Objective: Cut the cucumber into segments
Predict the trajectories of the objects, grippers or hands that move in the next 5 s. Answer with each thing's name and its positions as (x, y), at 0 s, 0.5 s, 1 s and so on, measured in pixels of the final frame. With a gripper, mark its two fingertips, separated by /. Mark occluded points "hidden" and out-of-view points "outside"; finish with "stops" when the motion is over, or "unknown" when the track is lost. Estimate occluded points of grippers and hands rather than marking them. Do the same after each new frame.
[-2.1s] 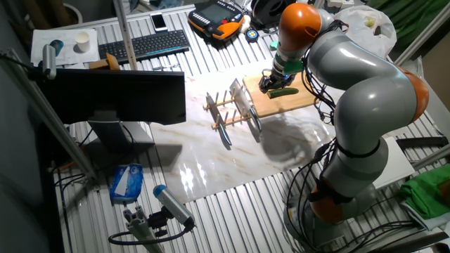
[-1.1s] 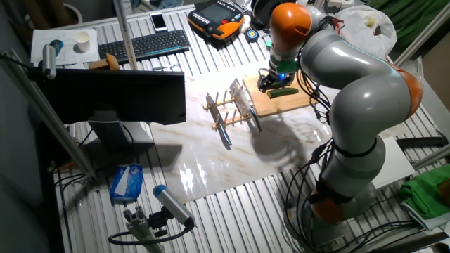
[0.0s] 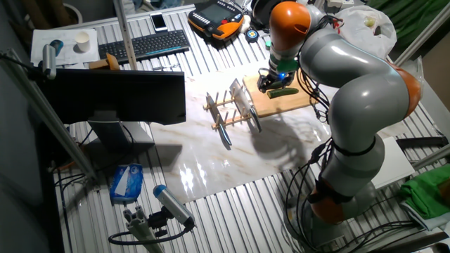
robot gripper: (263, 92)/(281, 87) (260, 90)/(278, 86) (257, 91)/(275, 87) (252, 93)/(271, 89) (249, 93)/(268, 90) (245, 93)/(264, 90) (243, 93)/(262, 90) (242, 93)/(261, 91) stops

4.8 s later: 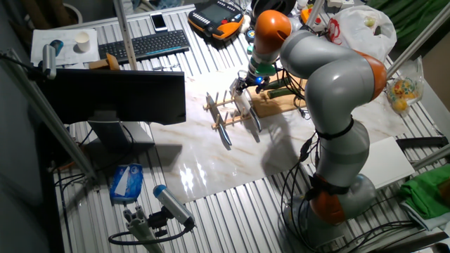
robot gripper: (239, 94)/(258, 93) (239, 94)/(258, 92) (239, 93)/(257, 93) (237, 93)/(255, 94) (236, 96)/(253, 97) stops

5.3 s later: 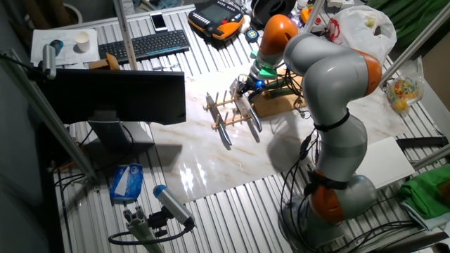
robot gripper: (238, 96)/(250, 100) (240, 94)/(249, 100) (241, 93)/(247, 99) (240, 94)/(246, 99) (240, 95)/(244, 98) (240, 95)/(243, 96) (239, 95)/(242, 96) (240, 94)/(242, 95) (241, 92)/(244, 93) (243, 90)/(245, 91) (245, 88)/(248, 89)

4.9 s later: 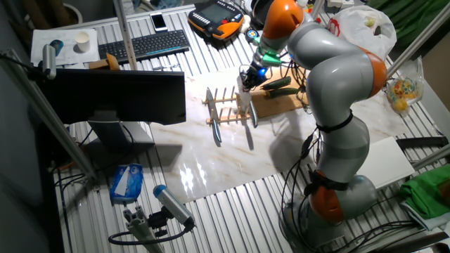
steel cleaver: (245, 97) (251, 95) (257, 93) (262, 91) (266, 90) (271, 89) (273, 89) stops
robot gripper: (244, 89)/(247, 89) (249, 86)/(252, 87) (254, 84)/(257, 84) (258, 82)/(261, 83) (262, 81)/(265, 82) (266, 81)/(269, 82) (269, 81)/(272, 82) stops

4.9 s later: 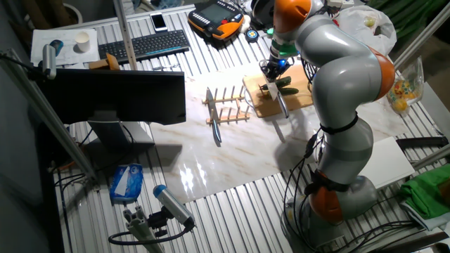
steel cleaver: (274, 89) (278, 85) (285, 82) (289, 81) (289, 83) (286, 82) (284, 82) stops
robot gripper: (269, 81)/(272, 82) (274, 77)/(276, 77) (281, 73)/(283, 74) (285, 73)/(288, 74) (284, 75)/(287, 76) (282, 75)/(284, 76) (279, 75)/(282, 75) stops

